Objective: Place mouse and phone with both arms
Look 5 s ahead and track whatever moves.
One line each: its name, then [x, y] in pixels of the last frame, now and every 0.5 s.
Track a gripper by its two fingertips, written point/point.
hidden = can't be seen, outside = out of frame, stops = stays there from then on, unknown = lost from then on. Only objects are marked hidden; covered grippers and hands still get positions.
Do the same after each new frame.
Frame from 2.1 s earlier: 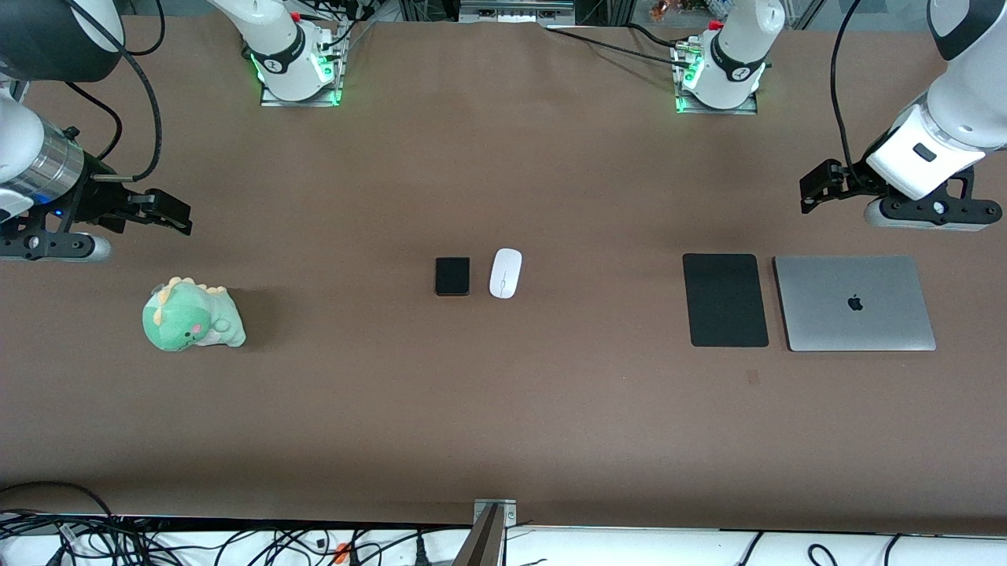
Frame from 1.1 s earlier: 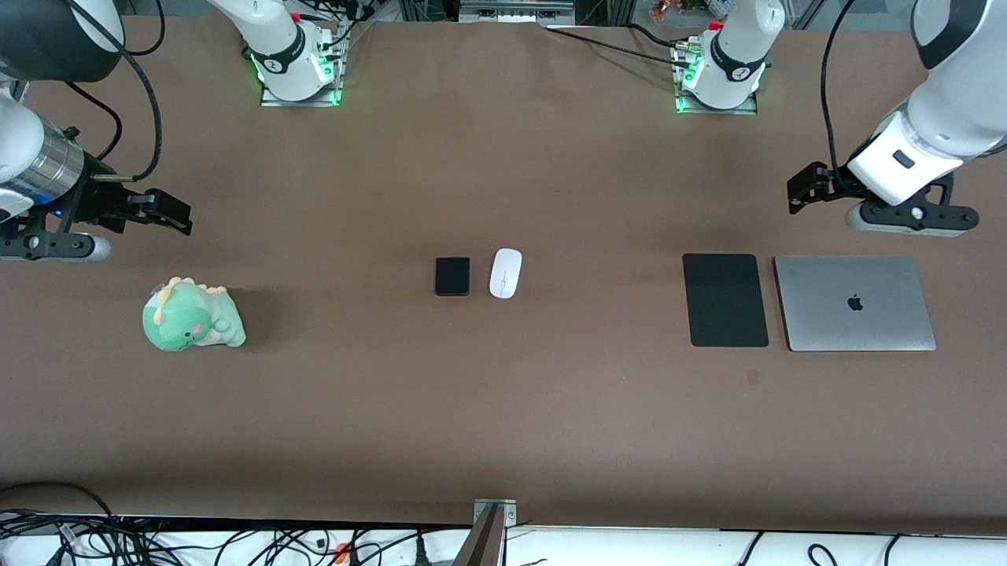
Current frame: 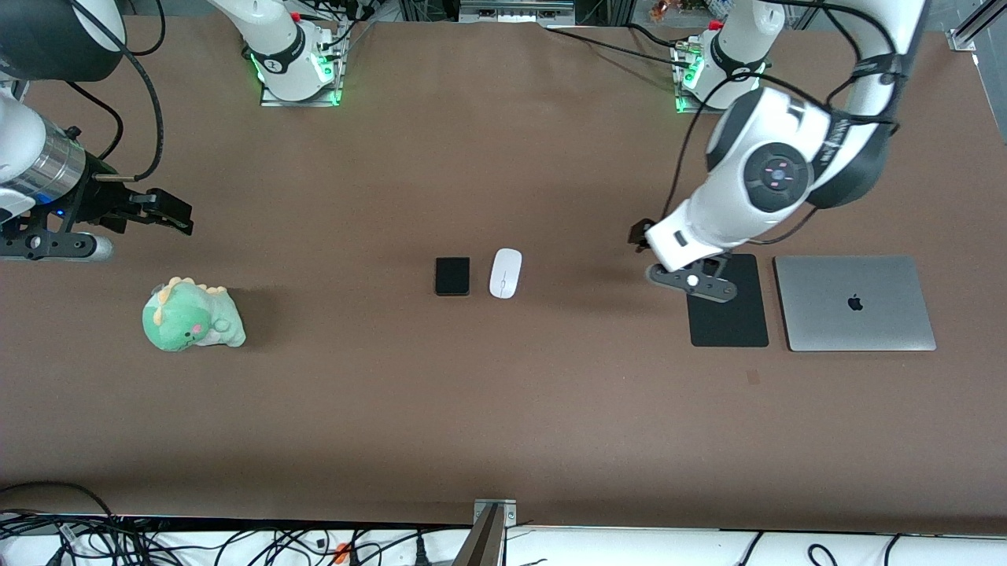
white computer mouse: [505, 274] [505, 274] [505, 274] [505, 274] [505, 274] [505, 274] [511, 274] [554, 274] [653, 280] [755, 291] [742, 294]
robot's left gripper: [642, 247]/[690, 260] [557, 257]/[606, 261] [496, 274]/[542, 275] [481, 276]/[523, 279] [480, 279]/[519, 283] [484, 276]/[523, 280] [493, 275]/[519, 277] [528, 271]/[556, 271] [651, 284]/[685, 285] [734, 295]/[765, 298] [713, 301]/[741, 304]
robot's right gripper: [128, 228]/[188, 230] [128, 228]/[188, 230] [128, 228]/[188, 230] [128, 228]/[189, 230] [128, 228]/[189, 230] [128, 228]/[189, 230] [130, 228]/[190, 229] [132, 228]/[192, 229] [180, 226]/[241, 221] [247, 255]/[302, 245] [340, 285]/[390, 280]

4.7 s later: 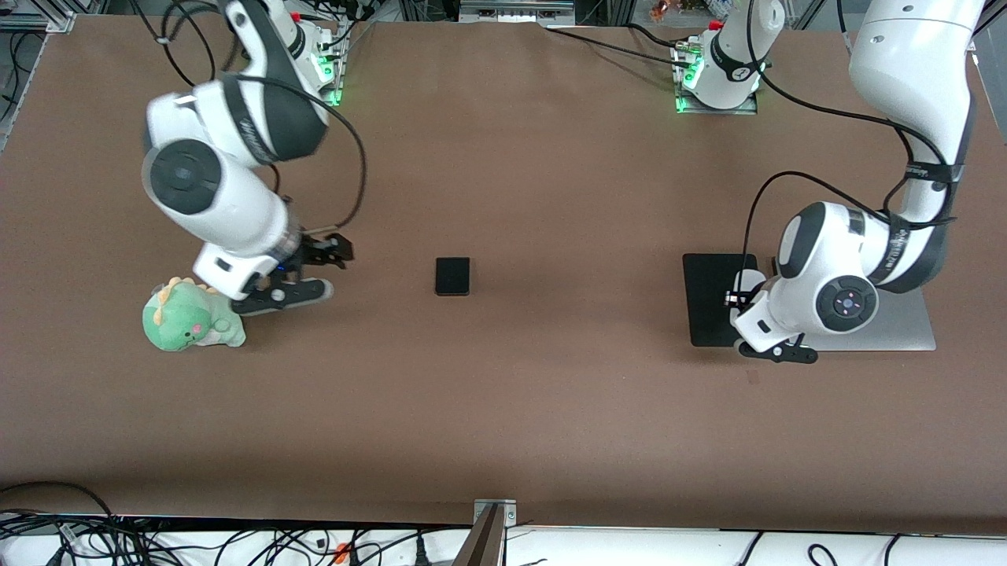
white computer mouse: [749, 294] [737, 294] [728, 295] stops
small black phone: [452, 275] [452, 275] [452, 275] [452, 275] [452, 275] [447, 278] [441, 283] [404, 297] [325, 309] [296, 309] [293, 308]
robot's left gripper: [729, 300]/[758, 303] [713, 299]/[740, 302] [713, 298]/[739, 301] [708, 296]/[743, 300] [724, 273]/[769, 278] [779, 252]/[837, 255] [814, 238]/[878, 239] [833, 218]/[897, 216] [829, 213]/[894, 212] stops
robot's right gripper: [288, 274]/[341, 264] [373, 285]/[420, 286] [426, 284]/[469, 289] [439, 277]/[479, 280] [432, 277]/[472, 277] [436, 275]/[471, 273] [428, 279]/[462, 277] [383, 303]/[418, 300] [302, 313]/[339, 311] [281, 304]/[314, 304] [274, 306]/[307, 305]

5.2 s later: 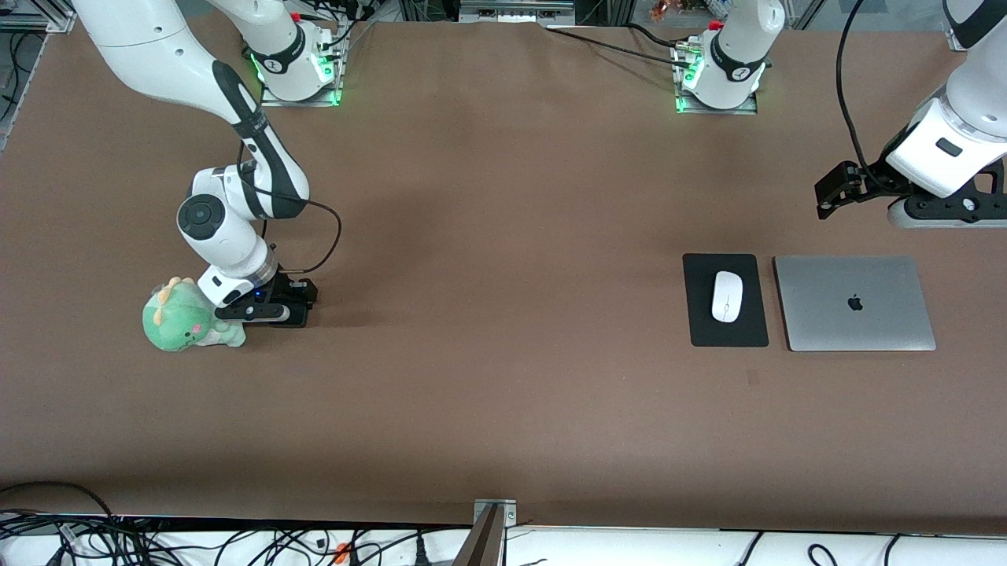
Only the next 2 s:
robot's right gripper: [275, 306]/[308, 305] [269, 307]/[309, 306] [249, 310]/[292, 310] [174, 273]/[226, 273] [99, 204]/[156, 206]

